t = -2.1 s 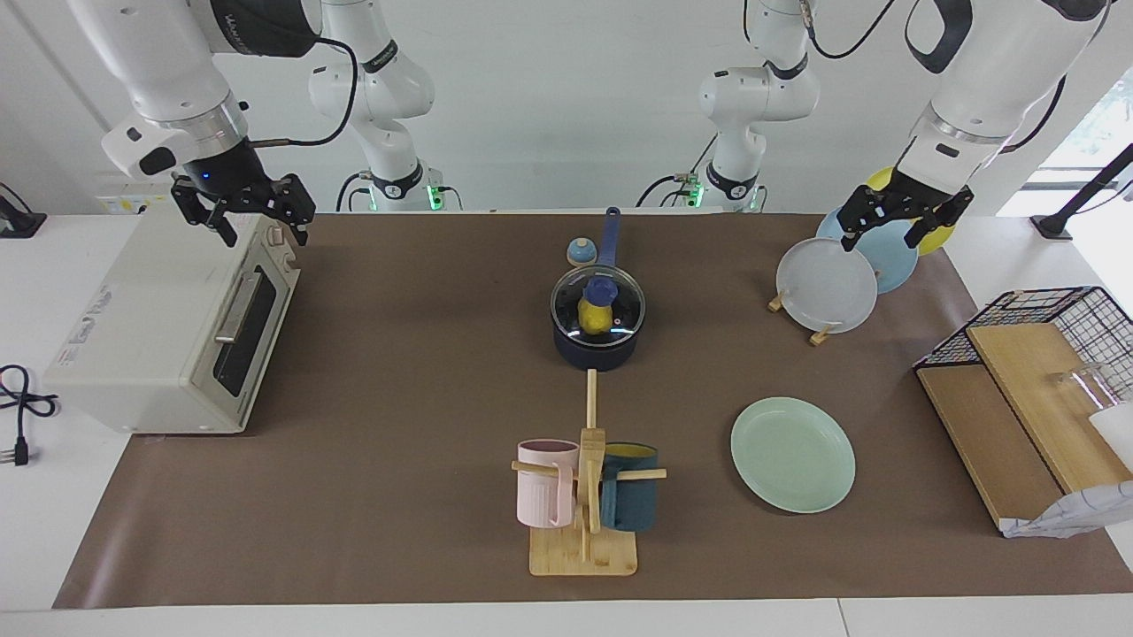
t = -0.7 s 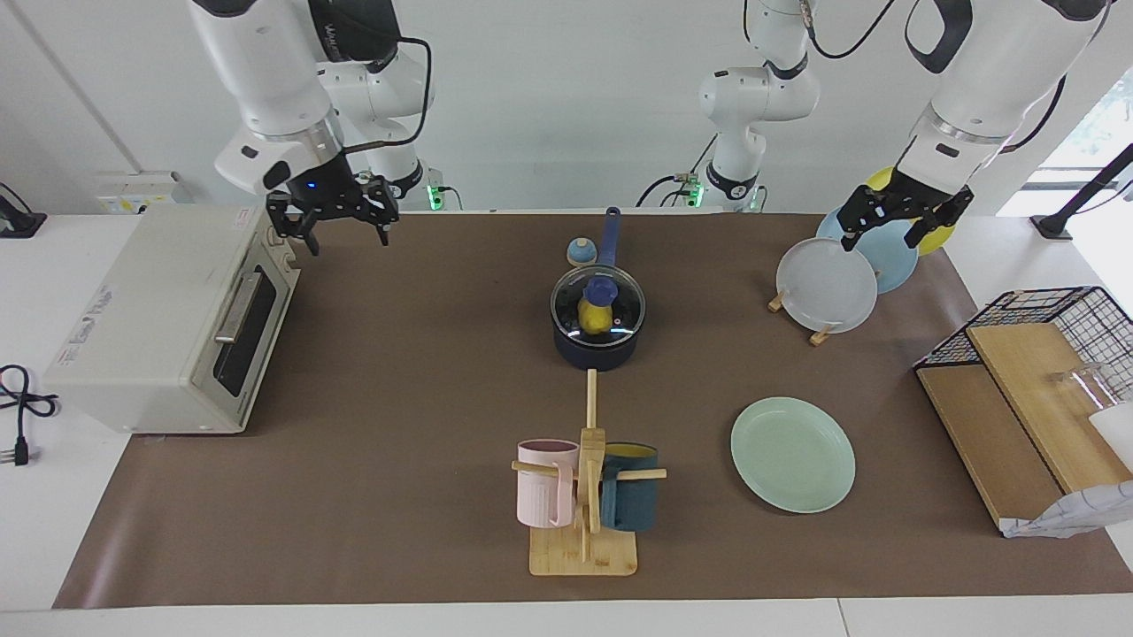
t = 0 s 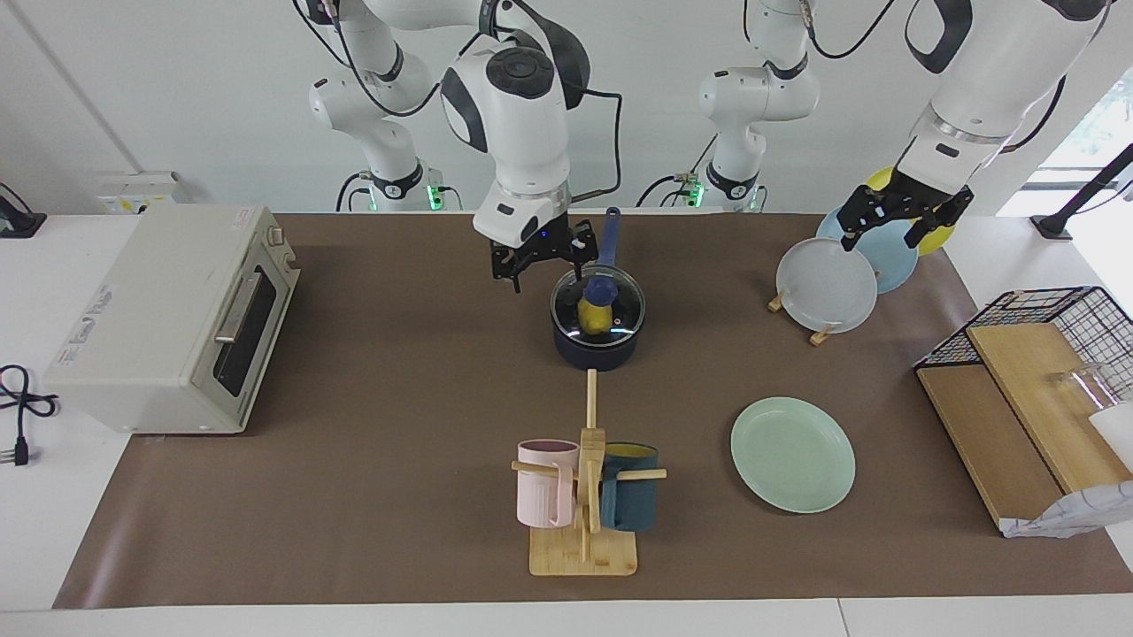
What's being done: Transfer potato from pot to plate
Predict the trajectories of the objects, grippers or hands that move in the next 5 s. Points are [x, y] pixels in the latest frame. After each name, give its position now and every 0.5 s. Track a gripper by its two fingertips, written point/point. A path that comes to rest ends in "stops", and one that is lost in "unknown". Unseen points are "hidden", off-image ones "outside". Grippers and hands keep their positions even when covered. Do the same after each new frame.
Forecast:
glass lid with blue knob: [598, 304] [598, 304] [598, 304] [598, 304] [598, 304] [598, 304] [598, 304] [592, 304] [546, 325] [450, 359] [370, 367]
robot's left gripper: [851, 247]/[909, 243] [851, 247]/[909, 243] [851, 247]/[909, 243] [851, 247]/[909, 243] [851, 247]/[909, 243] [851, 247]/[909, 243] [851, 247]/[910, 243] [846, 247]/[904, 244] [775, 253]/[833, 249] [649, 271]/[702, 271] [578, 318]/[625, 317]
robot's right gripper: [519, 289]/[574, 278] [577, 296]/[628, 284] [575, 315]/[623, 304] [583, 306]/[629, 295] [580, 305]/[625, 295] [583, 305]/[621, 297] [585, 305]/[617, 298] [583, 301]/[615, 293] [546, 315]/[581, 307] [408, 369]/[445, 357] [347, 367]/[382, 356]

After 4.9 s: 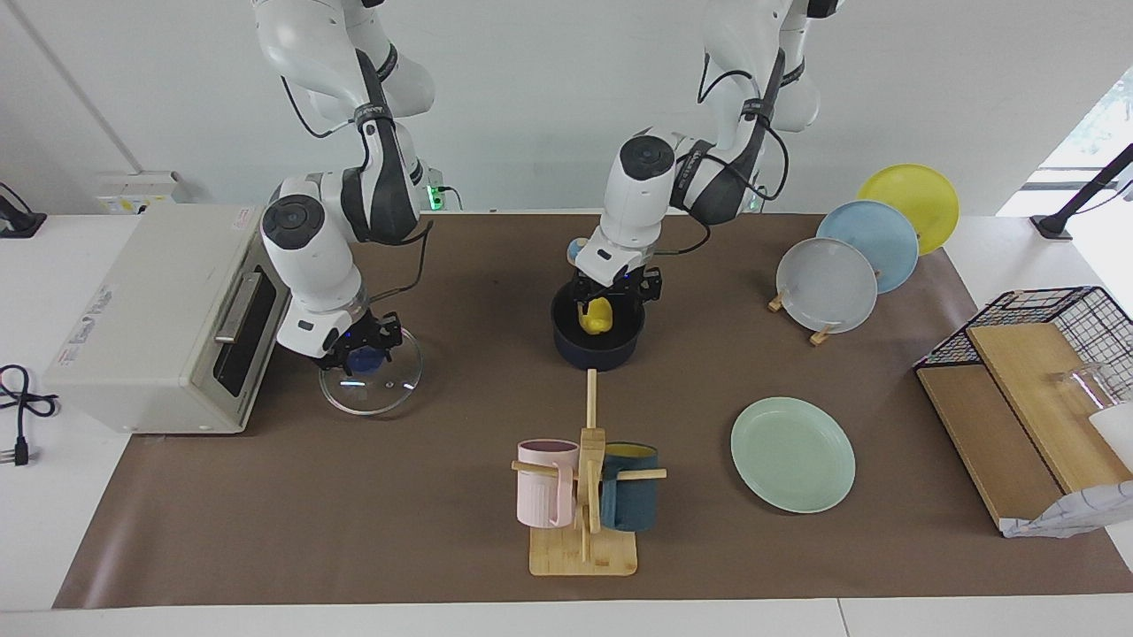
yellow potato: [595, 313] [595, 313] [595, 313] [596, 313] [600, 313] [643, 315] [736, 343] [783, 417] [801, 450] stops
robot's left gripper: [585, 311]/[632, 310] [576, 321]/[621, 320] [573, 316]/[618, 315] [569, 313]/[612, 312] [576, 315]/[606, 314] [604, 301]/[637, 298] [762, 343]/[796, 339] [791, 435]/[823, 432] [784, 445]/[817, 445] [805, 433]/[858, 433] [884, 292]/[943, 289]
robot's right gripper: [351, 372]/[387, 360] [351, 357]/[385, 347] [326, 340]/[381, 328] [269, 277]/[331, 268] [261, 266]/[324, 259] [237, 267]/[303, 262] [236, 266]/[302, 263] [228, 265]/[293, 263] stops

